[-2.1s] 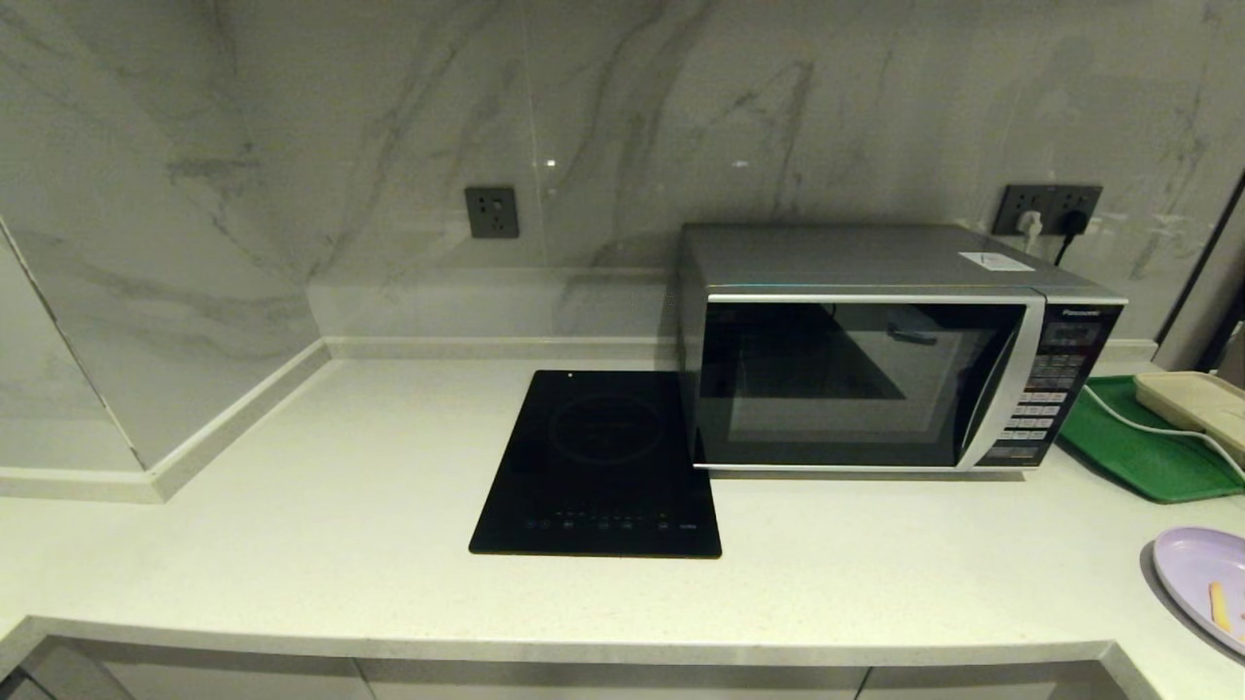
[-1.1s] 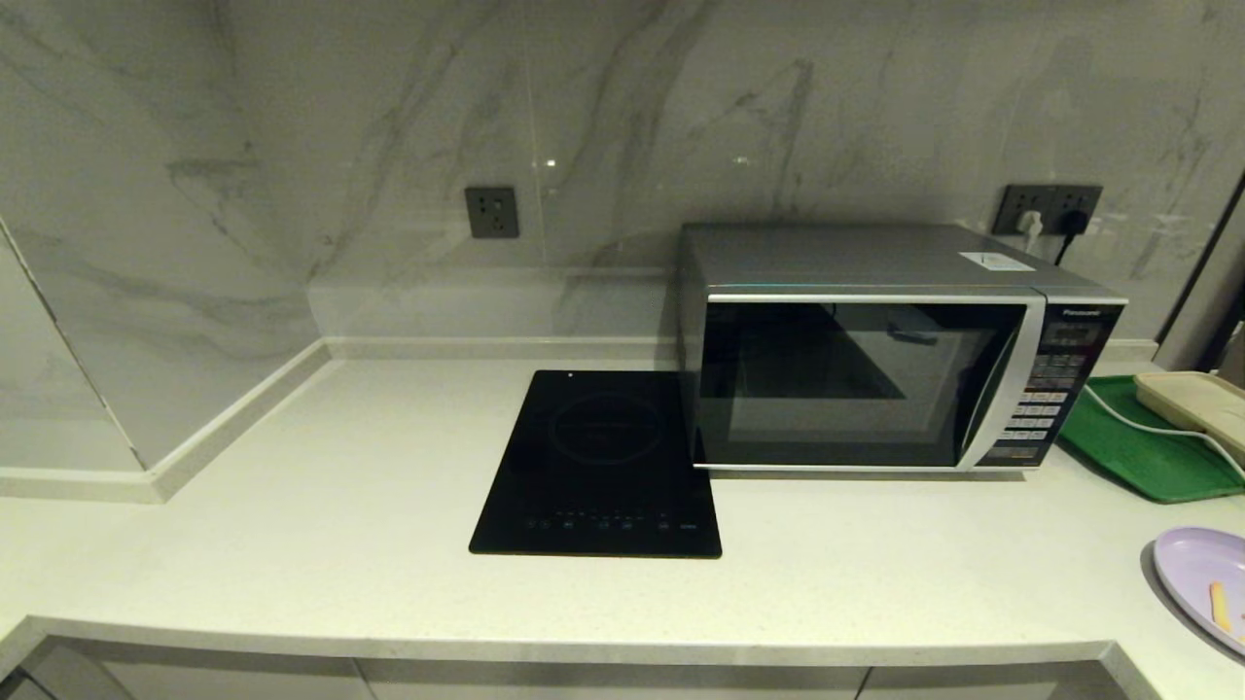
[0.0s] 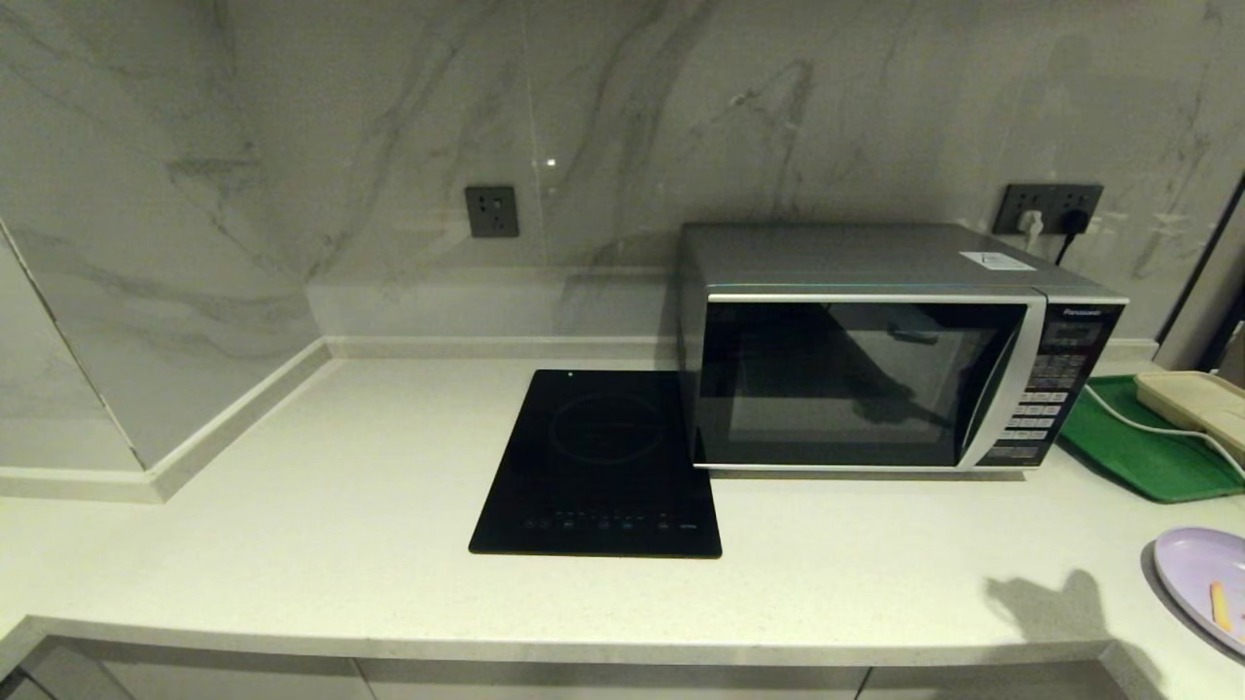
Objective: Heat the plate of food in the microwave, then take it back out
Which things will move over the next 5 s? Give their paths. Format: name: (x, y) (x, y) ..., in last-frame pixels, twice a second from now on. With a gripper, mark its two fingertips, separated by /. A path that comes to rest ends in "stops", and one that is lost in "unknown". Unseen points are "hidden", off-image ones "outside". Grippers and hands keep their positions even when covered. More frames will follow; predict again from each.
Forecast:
robot's right gripper: outside (1058, 346)/(1061, 345) (983, 382)/(1031, 378) (980, 360)/(1058, 361) (1004, 374)/(1096, 379) (1017, 372)/(1113, 383) (1028, 382)/(1128, 400) (1039, 402)/(1146, 419) (996, 408)/(1100, 422) (939, 390)/(1033, 396) (1032, 215)/(1034, 216)

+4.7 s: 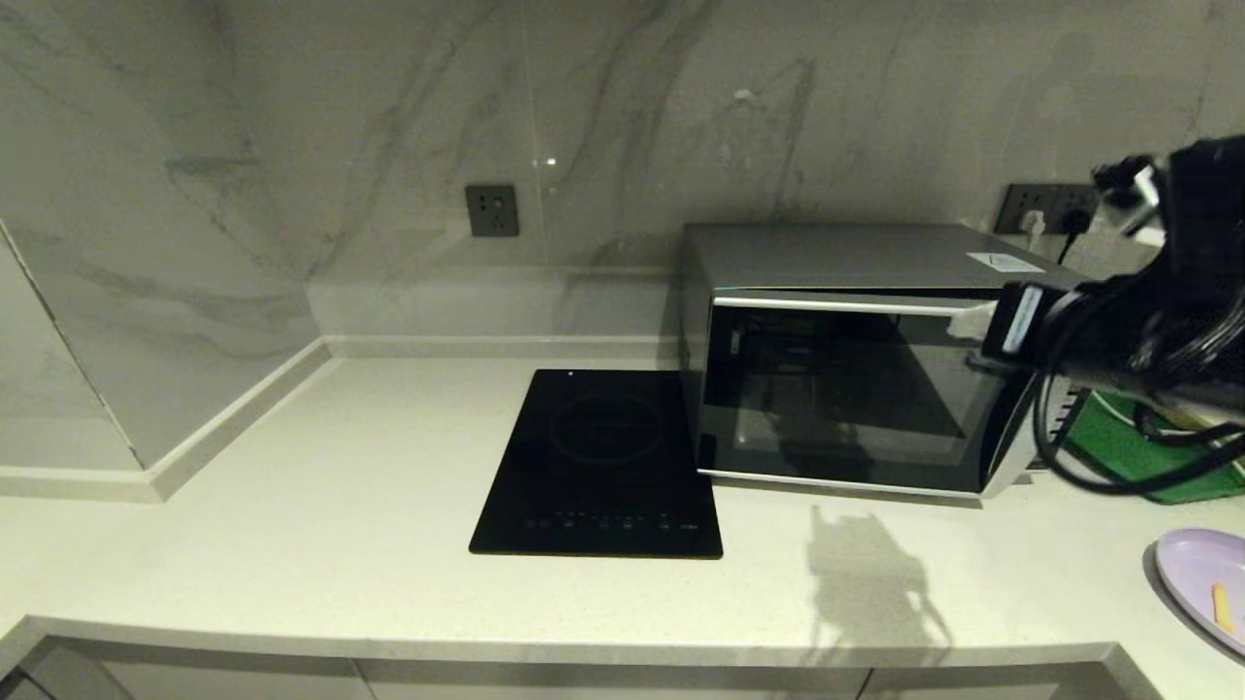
microwave door with dark glass and silver handle: (875, 397) (875, 397) (875, 397) (875, 397) (875, 397) (875, 397) (883, 401) (895, 424) (908, 453) (908, 469) (905, 480)
robot's right gripper: (967, 305)/(1032, 319) (1038, 222)/(1040, 224) (1041, 241)/(1043, 243) (1039, 260)/(1041, 261) (1020, 266)/(1021, 267) (1007, 279)/(1008, 281) (1009, 290)/(1011, 292) (1075, 276)/(1077, 278) outside outside outside

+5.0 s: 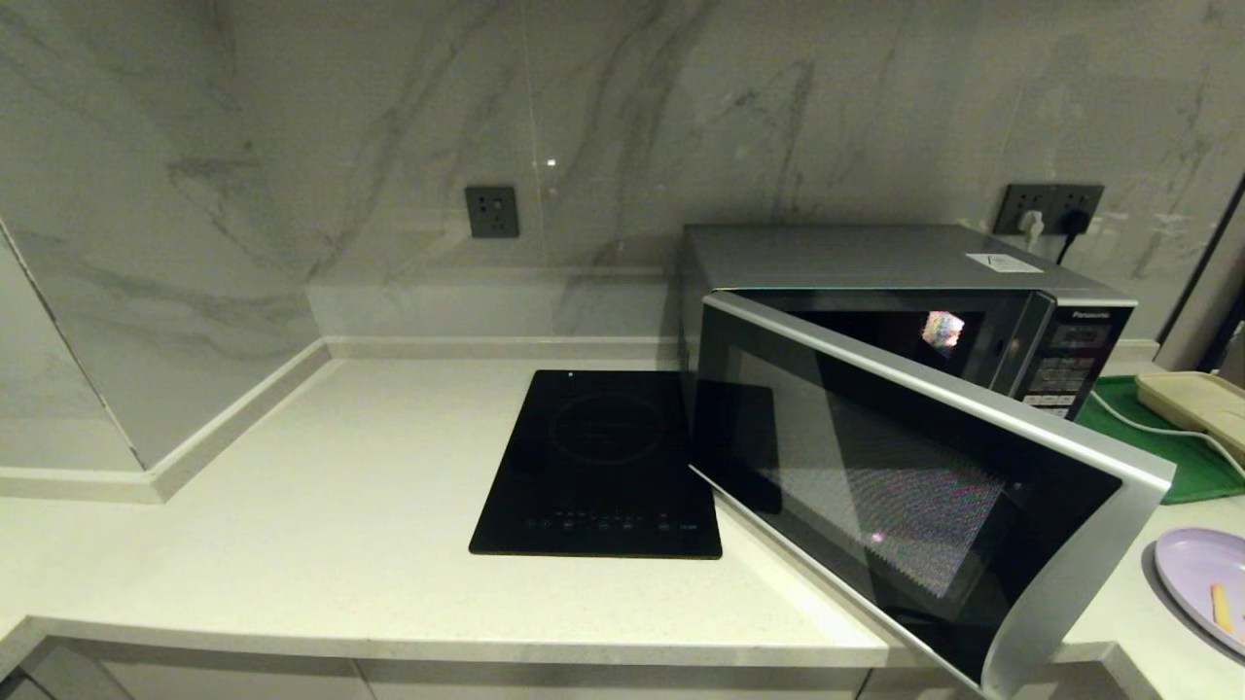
microwave door with dark glass and silver handle: (905, 480) (902, 483) (901, 484) (901, 484) (901, 484) (901, 484) (895, 490) (881, 500) (864, 509) (843, 515) (808, 520)
robot's right gripper: outside (1221, 405)/(1223, 407) (1141, 369)/(1143, 371) (1134, 433)/(1137, 434) (1157, 495)/(1160, 495) (1147, 472)/(1149, 472) (1127, 463)/(1129, 463) (1117, 527)/(1118, 526) (1081, 603)/(1081, 600) (1033, 478)/(1034, 477) (946, 502)/(947, 500)

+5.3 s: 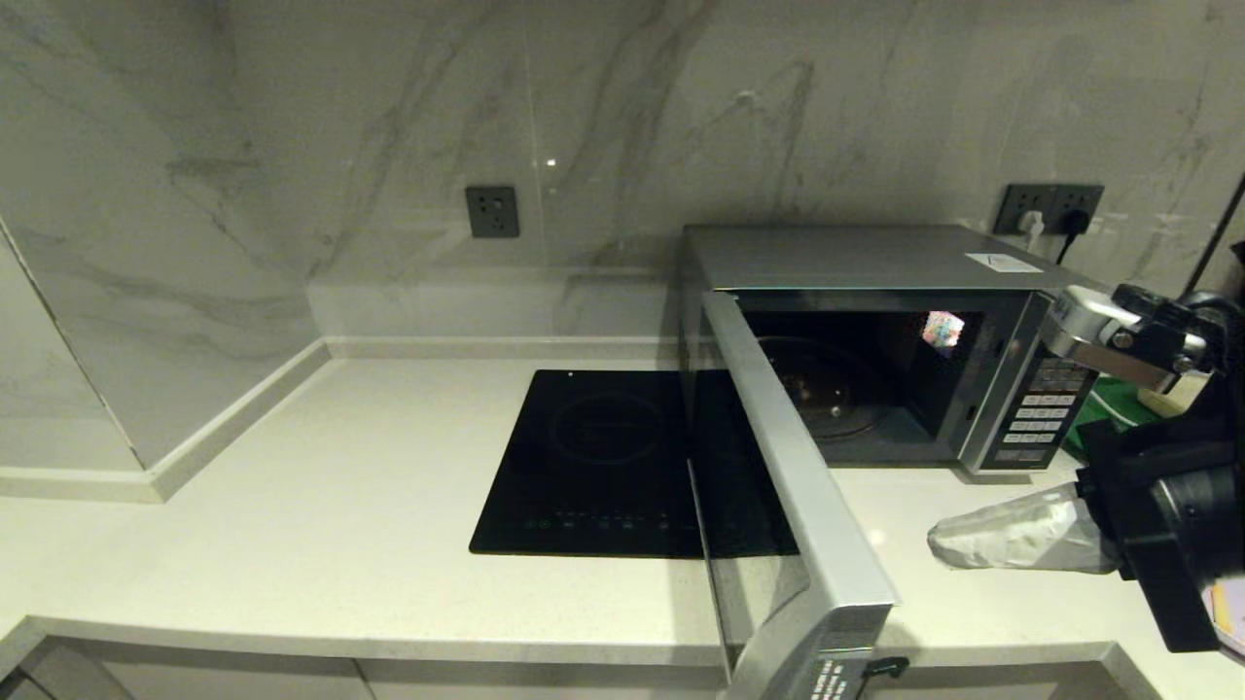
microwave door with dark glass and silver handle: (770, 521) (723, 517) (749, 519) stops
robot's right gripper: (936, 515)/(936, 513) (924, 521)/(924, 519) (907, 514)/(908, 512) (991, 451)/(993, 450) outside outside outside outside outside outside outside

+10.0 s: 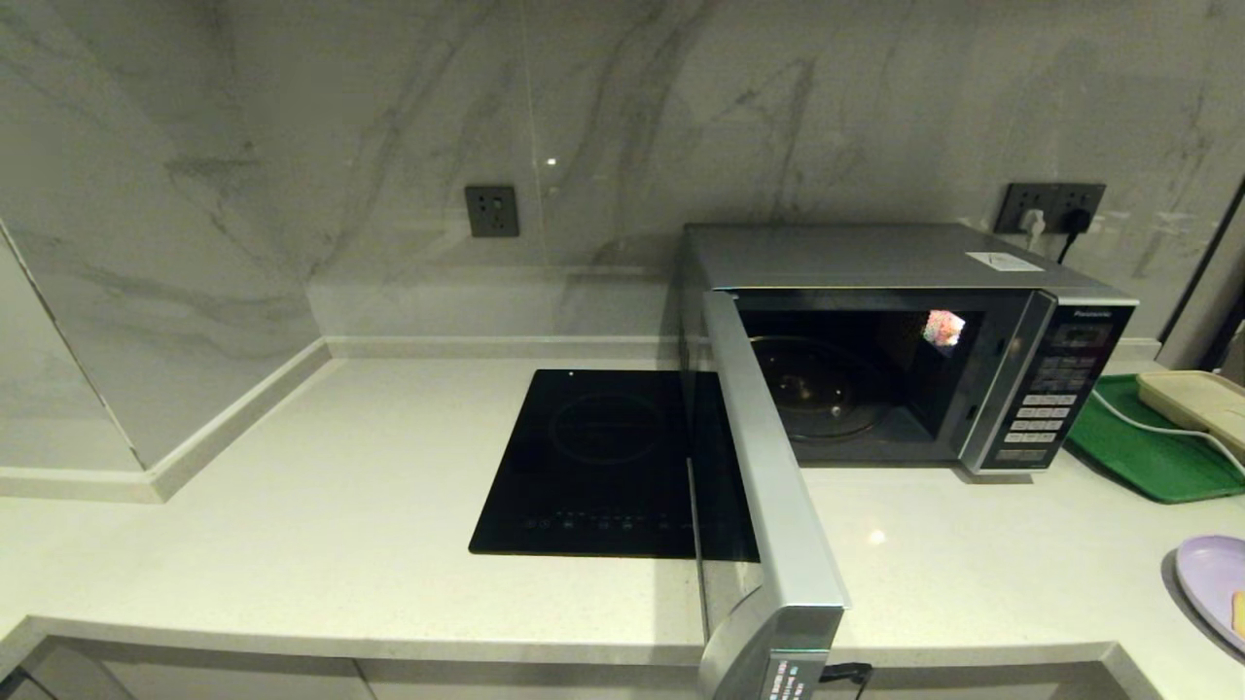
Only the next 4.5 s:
purple plate of fries: (1243, 603) (1243, 606) (1235, 602) (1224, 596) (1163, 572) (1090, 543) (1018, 509) (946, 474) (894, 449) (846, 427)
robot's right gripper: outside outside outside outside outside (1200, 584)/(1203, 586) (1111, 551)/(1114, 553) (1039, 506)/(1041, 507) (978, 465)/(980, 466) (918, 443)/(920, 444)

